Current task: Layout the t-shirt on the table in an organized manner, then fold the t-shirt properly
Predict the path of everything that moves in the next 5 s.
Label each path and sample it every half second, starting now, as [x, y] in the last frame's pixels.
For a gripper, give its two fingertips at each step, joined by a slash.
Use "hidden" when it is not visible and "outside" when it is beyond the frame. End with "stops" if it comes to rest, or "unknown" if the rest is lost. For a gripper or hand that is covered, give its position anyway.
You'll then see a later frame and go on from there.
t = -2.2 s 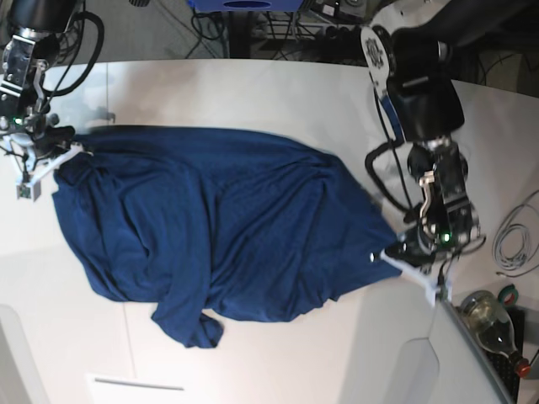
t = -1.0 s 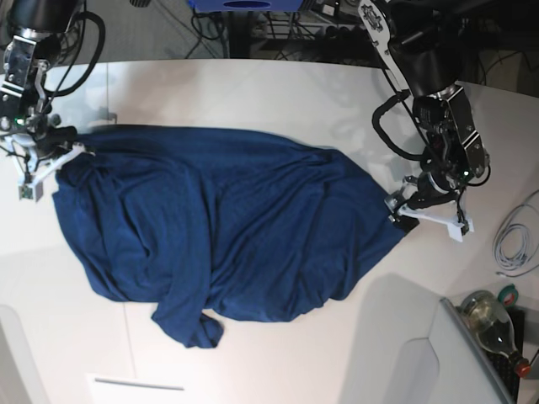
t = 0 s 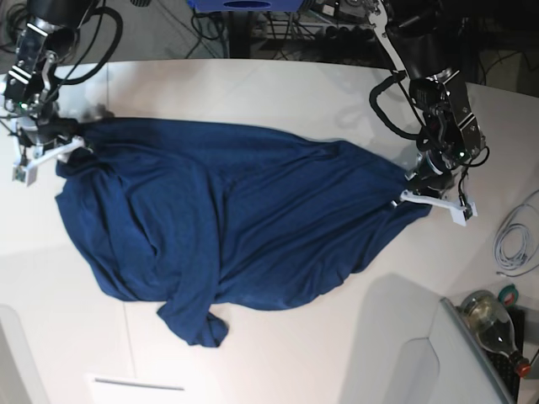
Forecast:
dark blue t-shirt: [222, 213] [222, 211] [223, 205] [227, 191] [227, 184] [224, 185] [206, 242] [169, 329] [185, 391] [211, 308] [212, 281]
robot's left gripper: [417, 200]/[416, 201] [416, 189]/[416, 190] [420, 184]/[420, 185] [453, 176]/[453, 176] [440, 159]/[439, 159] [432, 148]/[432, 148] [379, 315]/[379, 315] outside outside [398, 232]/[397, 232] [415, 201]/[415, 201]
robot's right gripper: [66, 166]/[50, 159] [82, 158]/[52, 140] [69, 137]/[67, 136] [28, 127]/[27, 126] [38, 117]/[37, 116] [48, 105]/[47, 104] [30, 298]/[28, 298] outside outside [54, 212]/[52, 211] [42, 179]/[41, 179]

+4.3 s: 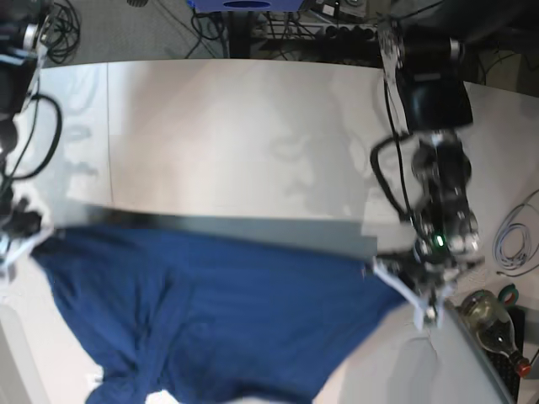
dark blue t-shirt: [211, 318] [212, 292] [213, 265] [214, 249] [214, 249] [213, 248] [210, 239] stops
robot's left gripper: [404, 282]/[403, 282] [409, 208]/[408, 208] [413, 184]/[412, 184] [445, 158]/[414, 162] [470, 209]/[457, 212] [404, 227]/[404, 227] [423, 227]/[423, 227] [423, 163]/[423, 163] [451, 165]/[451, 165] [449, 165]/[449, 165] [447, 161]/[447, 161]
robot's right gripper: [42, 246]/[40, 246] [52, 188]/[51, 187] [43, 176]/[42, 176] [53, 174]/[30, 166] [39, 215]/[15, 207] [50, 211]/[50, 210] [33, 201]/[33, 201] [47, 202]/[46, 202] [82, 215]/[54, 210] [74, 191]/[73, 191] [72, 174]/[71, 174]

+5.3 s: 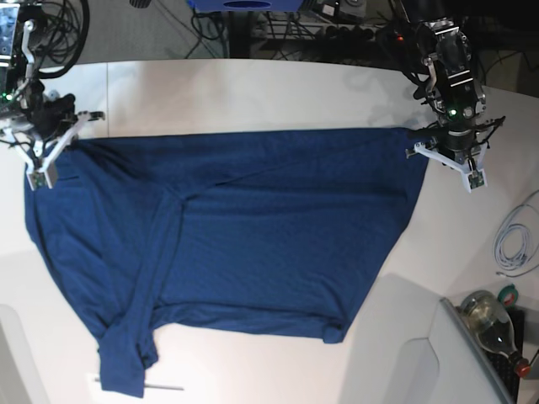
dark blue t-shirt: [209, 237] [209, 237] [209, 237] [208, 234] [208, 229] [206, 226] [207, 226] [209, 222] [208, 214] stops
robot's left gripper: [452, 163]/[452, 163] [454, 168]/[454, 169] [457, 168]/[456, 168] [457, 169]/[457, 169] [457, 170]/[457, 170] [454, 181]/[454, 181] [411, 192]/[411, 192] [429, 179]/[429, 179] [434, 198]/[434, 198] [455, 162]/[454, 162] [476, 157]/[476, 157]
robot's right gripper: [73, 151]/[72, 151] [89, 175]/[66, 175] [81, 169]/[81, 169] [74, 145]/[73, 146] [86, 108]/[85, 108] [64, 121]/[45, 123] [41, 163]/[41, 163] [31, 160]/[30, 160] [74, 175]/[53, 179] [91, 163]/[70, 167] [64, 155]/[64, 155]

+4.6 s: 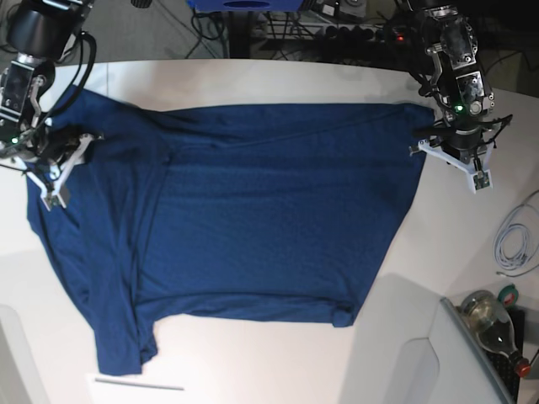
dark blue t-shirt: [208, 214] [208, 213] [208, 212] [207, 211] [206, 205] stops
robot's left gripper: [459, 161]/[459, 161] [478, 157]/[478, 157] [436, 133]/[436, 133] [442, 124]/[442, 124] [452, 141]/[451, 141] [460, 150]/[460, 150] [442, 147]/[441, 147] [417, 144]/[417, 144] [416, 139]/[415, 139] [437, 127]/[437, 127] [452, 86]/[426, 99]
robot's right gripper: [86, 163]/[76, 165] [62, 151]/[62, 151] [58, 137]/[58, 137] [61, 108]/[61, 108] [62, 87]/[62, 87] [57, 104]/[56, 104] [72, 99]/[53, 106] [48, 146]/[46, 146] [38, 155]/[36, 155] [33, 145]/outside [20, 127]/outside

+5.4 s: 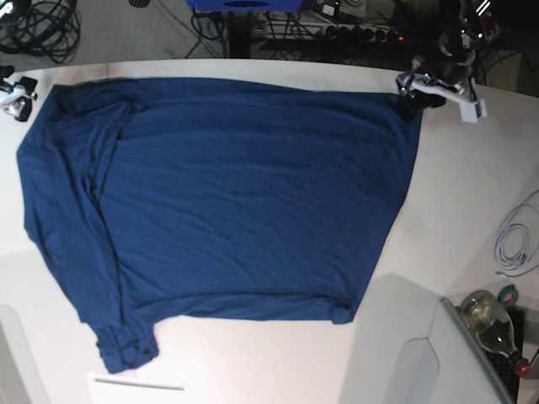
dark blue t-shirt: [204, 203] [204, 203] [204, 203] [204, 203] [205, 201] [207, 194] [208, 185] [208, 184] [204, 199] [202, 209] [201, 210]
robot's left gripper: [427, 106]/[403, 117] [406, 114]/[405, 114] [406, 114]/[405, 114] [407, 112]/[406, 113] [407, 112]/[406, 113] [420, 112]/[419, 112] [435, 95]/[434, 96] [434, 110]/[433, 110] [423, 151]/[422, 151] [402, 176]/[401, 177] [389, 190]/[388, 190]
robot's right gripper: [20, 122]/outside [40, 103]/[14, 92] [49, 105]/[26, 91] [55, 104]/[39, 92] [58, 100]/[57, 99] [43, 97]/[42, 97] [34, 78]/[33, 78] [29, 100]/[28, 100] [41, 154]/[40, 154] [44, 163]/[43, 163] [54, 174]/[42, 169]

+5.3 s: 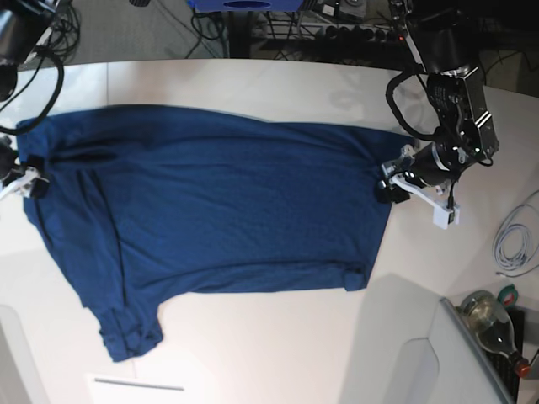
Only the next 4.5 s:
dark blue t-shirt: [201, 210] [201, 210] [201, 210] [201, 210] [201, 210] [201, 210] [200, 211] [203, 206] [205, 190] [206, 175]
robot's left gripper: [404, 190]/[378, 198] [433, 142]/[399, 157] [425, 141]/[398, 161] [404, 142]/[396, 147] [401, 142]/[400, 143] [401, 142]/[400, 143] [420, 173]/[420, 173] [410, 123]/[409, 123] [417, 107]/[416, 107] [416, 102]/[415, 102]
robot's right gripper: [40, 199]/[20, 192] [12, 143]/outside [21, 125]/[5, 113] [23, 125]/[7, 112] [32, 127]/[18, 105] [35, 143]/[28, 127] [14, 160]/[14, 160] [25, 135]/[24, 134] [30, 110]/[29, 109] [29, 102]/[29, 102]

